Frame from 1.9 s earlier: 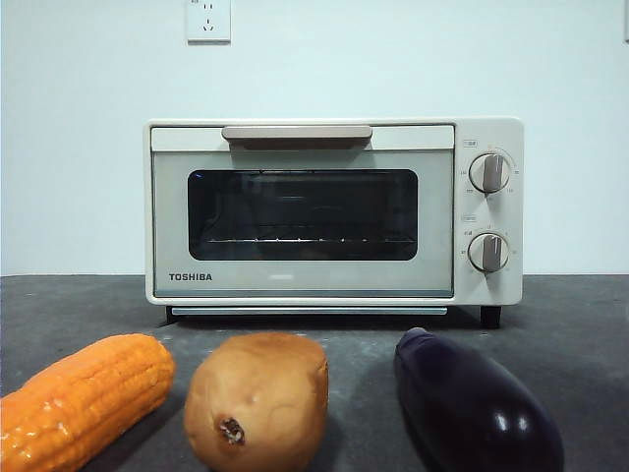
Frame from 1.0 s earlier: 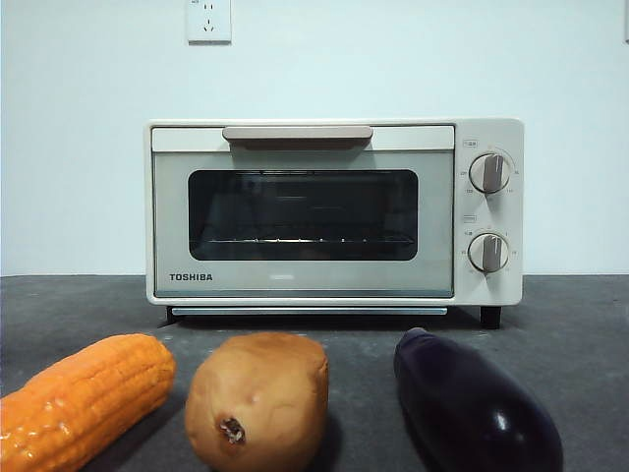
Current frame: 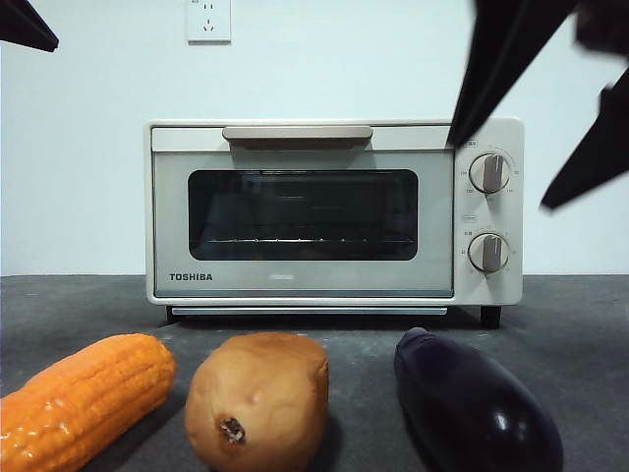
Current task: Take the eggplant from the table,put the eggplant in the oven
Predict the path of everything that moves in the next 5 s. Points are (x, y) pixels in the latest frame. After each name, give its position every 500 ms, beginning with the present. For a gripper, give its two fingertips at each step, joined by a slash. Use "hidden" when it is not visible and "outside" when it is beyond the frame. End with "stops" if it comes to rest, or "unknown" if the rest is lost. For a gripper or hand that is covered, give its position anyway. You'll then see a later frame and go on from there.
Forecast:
purple eggplant: (474, 410) (475, 410) (539, 394) (593, 108) (614, 29) (609, 21) (578, 14) (488, 53) (338, 155) (332, 198) (328, 222)
oven door with glass window: (303, 211) (303, 211) (303, 211) (303, 211) (303, 211) (300, 216) (296, 304) (295, 315) stops
left gripper: (52, 50)/(58, 42) (48, 59)/(53, 51) (52, 63)/(58, 54) (189, 59)/(195, 52) (277, 129)/(285, 126) (277, 148)/(284, 144) (243, 66)/(253, 60) (87, 154)/(95, 148) (1, 250)/(8, 242) (2, 249)/(10, 241) (4, 259)/(12, 252)
right gripper: (451, 147)/(544, 206) (385, 375)/(493, 373) (450, 379)/(513, 363) (544, 107)/(597, 98) (602, 25)/(627, 12) (605, 47)/(627, 19) (537, 25)/(562, 0) (441, 69)/(463, 35) (297, 170)/(316, 147) (300, 212)/(315, 188) (278, 221)/(295, 193)

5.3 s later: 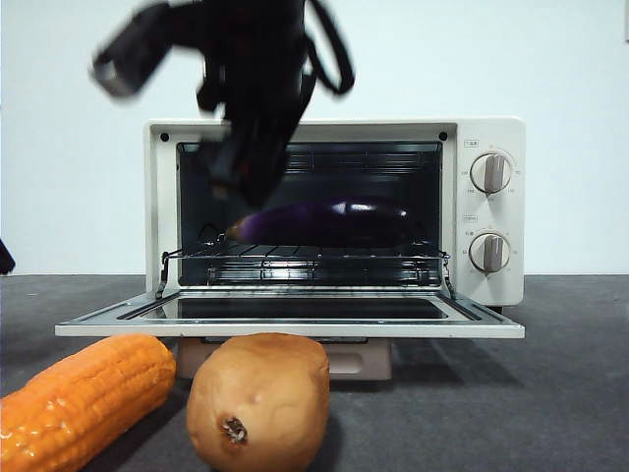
oven door with glass window: (295, 315) (295, 315) (296, 300) (300, 249) (304, 210) stops
left gripper: (6, 273)/(14, 265) (53, 370)/(61, 363) (89, 343)/(97, 334) (128, 258)/(134, 251) (151, 149)/(157, 142) (128, 94)/(135, 87) (65, 119)/(72, 110) (55, 151)/(63, 141) outside outside outside
right gripper: (252, 205)/(272, 173) outside outside outside outside (509, 64)/(518, 68) (517, 119)/(522, 128) (533, 168)/(538, 177) (543, 189)/(547, 199) (543, 189)/(547, 199) (545, 180)/(550, 189)

